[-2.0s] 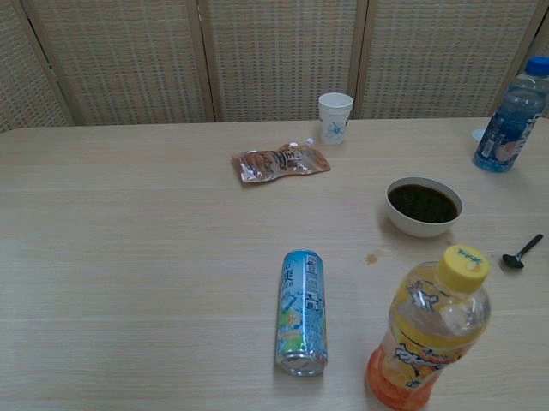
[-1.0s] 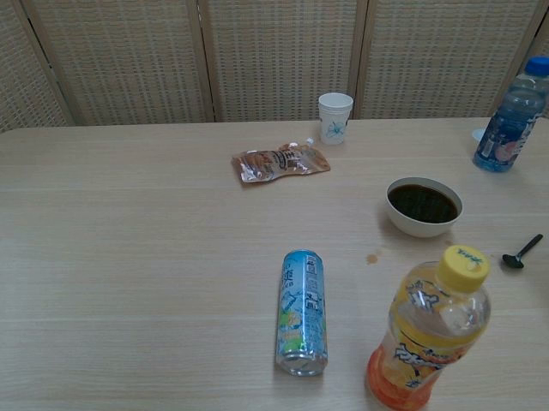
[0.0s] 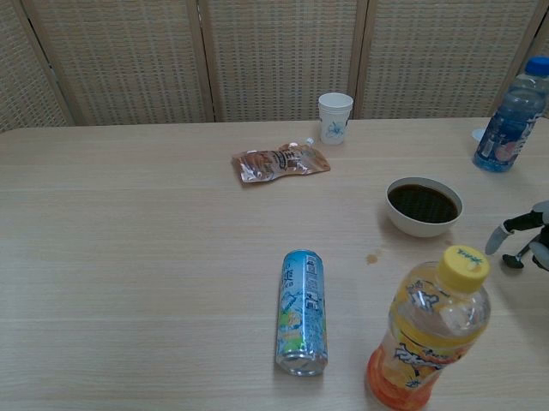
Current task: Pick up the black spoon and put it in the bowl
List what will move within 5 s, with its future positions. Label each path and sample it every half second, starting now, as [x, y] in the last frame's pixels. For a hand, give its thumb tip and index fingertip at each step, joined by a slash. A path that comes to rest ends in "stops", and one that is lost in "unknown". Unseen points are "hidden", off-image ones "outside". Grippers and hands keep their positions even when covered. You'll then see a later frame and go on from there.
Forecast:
black spoon: [521, 253] [521, 253] [520, 250] [518, 243] [507, 248] [510, 265] stops
right robot hand: [532, 245]/[489, 252] [537, 250]/[495, 257] [543, 252]/[503, 259] [547, 258]/[510, 263] [547, 266]/[523, 266] [547, 271]/[535, 260] [547, 272]/[528, 254] [540, 262]/[518, 240] [503, 257]/[493, 243] [489, 257]/[480, 252] [484, 258]/[475, 258]

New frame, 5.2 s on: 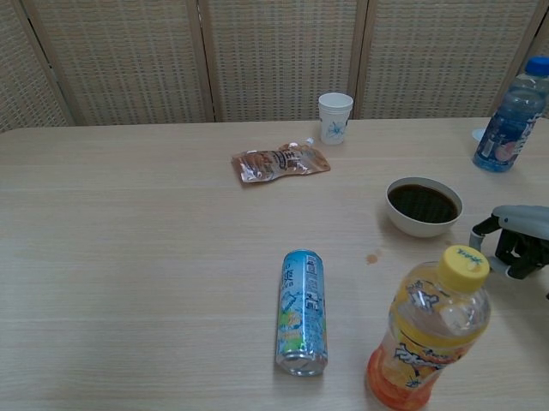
right robot hand: [484, 259]/[476, 259] [485, 265]/[479, 266] [484, 267]/[481, 262] [483, 265]/[480, 258] [479, 268]/[472, 262] [474, 274]/[462, 271] [479, 277]/[469, 272] [480, 279]/[472, 273] [479, 276]/[472, 273] [480, 276]/[474, 273] [481, 269]/[476, 265]

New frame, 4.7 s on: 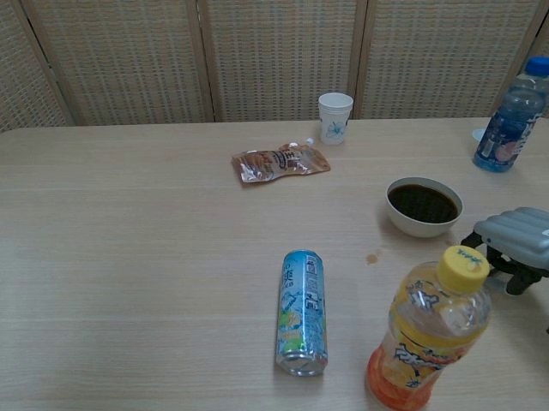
black spoon: [507, 265] [504, 257] [479, 215] [425, 182] [413, 195] [412, 203] [408, 199] [408, 201] [404, 201] [413, 200] [415, 198]
right robot hand: [481, 276]/[475, 272] [481, 264]/[476, 260] [458, 208]/[453, 204] [413, 159]/[407, 154] [399, 173]/[394, 168] [401, 182]/[396, 178] [395, 176]/[391, 171] [397, 178]/[393, 173] [392, 178]/[388, 173] [400, 178]/[395, 173] [401, 175]/[397, 170]

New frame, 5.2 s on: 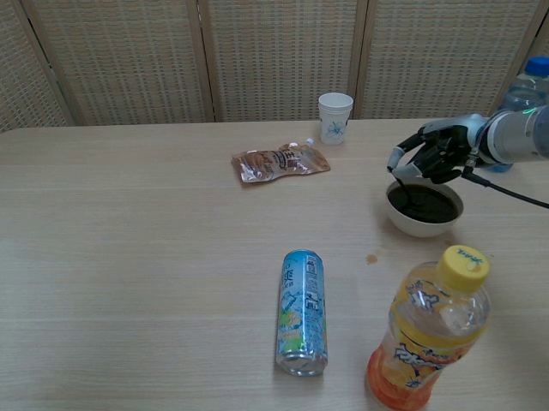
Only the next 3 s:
black spoon: [408, 195] [420, 205] [413, 193] [410, 203] [416, 213] stops
right robot hand: [394, 173]/[389, 168] [410, 186]/[406, 181] [399, 171]/[394, 166] [396, 183]/[391, 178] [408, 213]/[399, 193] [429, 176]/[418, 149] [539, 136]/[534, 96]

